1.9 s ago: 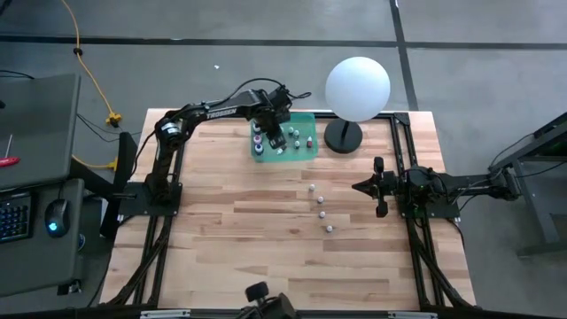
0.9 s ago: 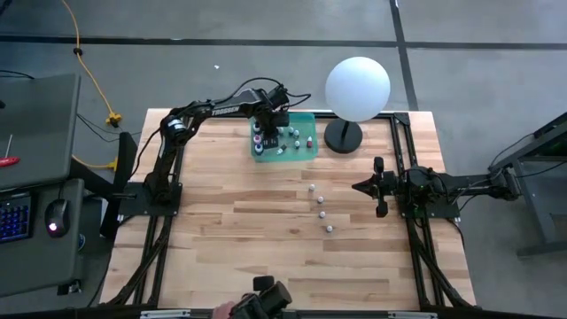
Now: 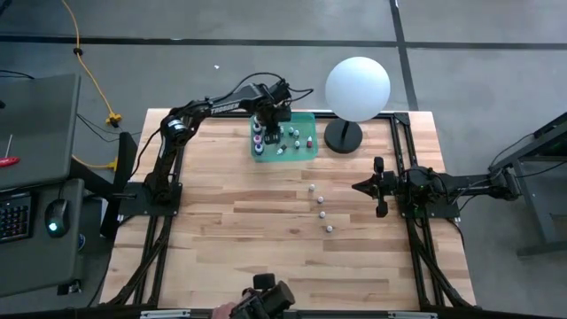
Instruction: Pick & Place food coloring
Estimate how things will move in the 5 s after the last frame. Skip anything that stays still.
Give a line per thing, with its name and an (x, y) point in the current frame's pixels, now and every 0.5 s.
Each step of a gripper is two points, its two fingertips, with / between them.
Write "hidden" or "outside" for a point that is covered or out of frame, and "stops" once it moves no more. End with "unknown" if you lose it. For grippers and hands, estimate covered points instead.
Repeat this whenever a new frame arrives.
robot's left gripper: (277, 127)/(278, 134) (275, 113)/(279, 120) (278, 126)/(282, 133) (271, 135)/(275, 144) (293, 187)/(294, 197) (309, 208)/(308, 217) (315, 180)/(315, 189) stops

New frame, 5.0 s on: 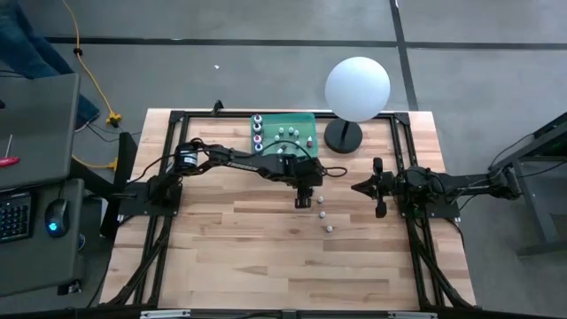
robot's left gripper: (314, 183)/(313, 191) (314, 183)/(314, 191) (313, 184)/(314, 190) (313, 185)/(313, 188) (307, 175)/(308, 178) (292, 148)/(293, 151) (287, 117)/(288, 120) (289, 123)/(290, 126) (289, 129)/(289, 131) (286, 129)/(287, 131) (284, 124)/(284, 126)

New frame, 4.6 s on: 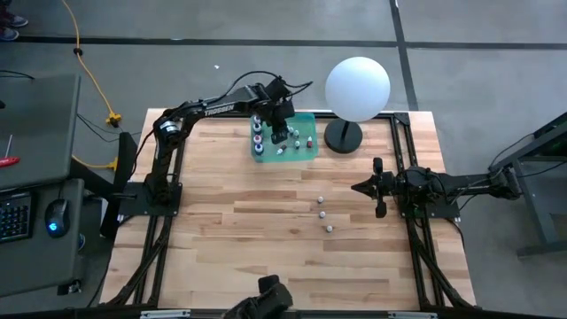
robot's left gripper: (287, 127)/(288, 130) (285, 125)/(285, 127) (282, 130)/(282, 132) (287, 131)/(286, 133) (287, 133)/(287, 135) (287, 133)/(287, 136) (287, 132)/(286, 136) (287, 127)/(286, 133) (290, 117)/(290, 123) (285, 157)/(283, 162) (296, 188)/(295, 196)

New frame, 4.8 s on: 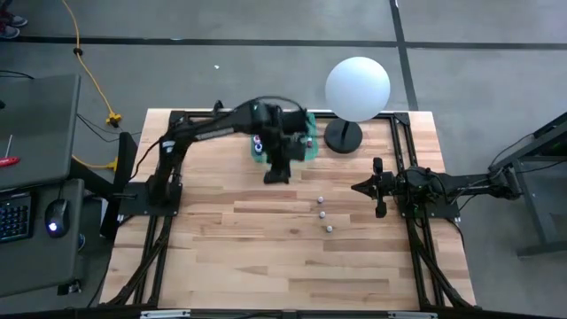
robot's left gripper: (288, 176)/(286, 182) (298, 195)/(298, 204) (280, 157)/(281, 166) (240, 151)/(242, 159) (231, 162)/(233, 168) (227, 162)/(229, 167) (227, 165)/(229, 171) (229, 176)/(229, 183) stops

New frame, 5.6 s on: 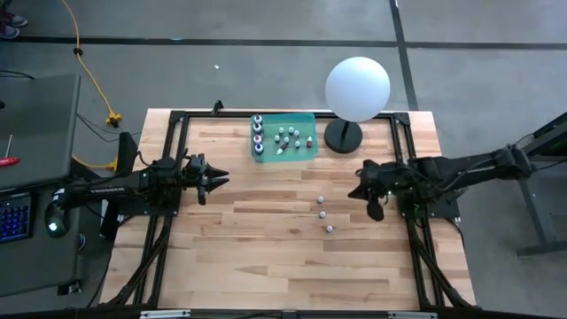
robot's right gripper: (348, 196)/(348, 196) (340, 214)/(340, 209) (335, 235)/(333, 224) (329, 237)/(328, 226) (328, 235)/(327, 225) (328, 233)/(328, 227) (328, 233)/(328, 230) (312, 225)/(313, 221) (290, 167)/(292, 164) (269, 154)/(270, 151) (282, 139)/(284, 137)

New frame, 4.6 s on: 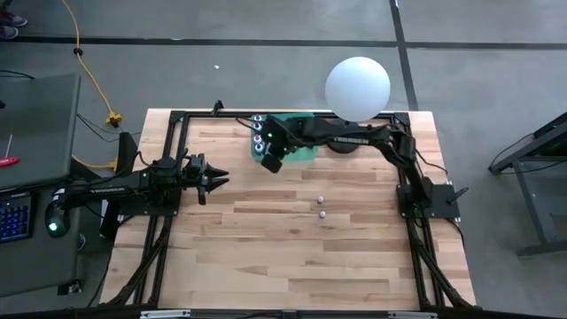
robot's right gripper: (271, 150)/(273, 148) (284, 140)/(286, 138) (288, 150)/(290, 149) (290, 152)/(292, 151) (289, 153)/(292, 151) (287, 151)/(291, 148) (280, 141)/(284, 138) (264, 138)/(266, 134) (291, 144)/(293, 138) (326, 178)/(329, 174) (331, 211)/(332, 206)

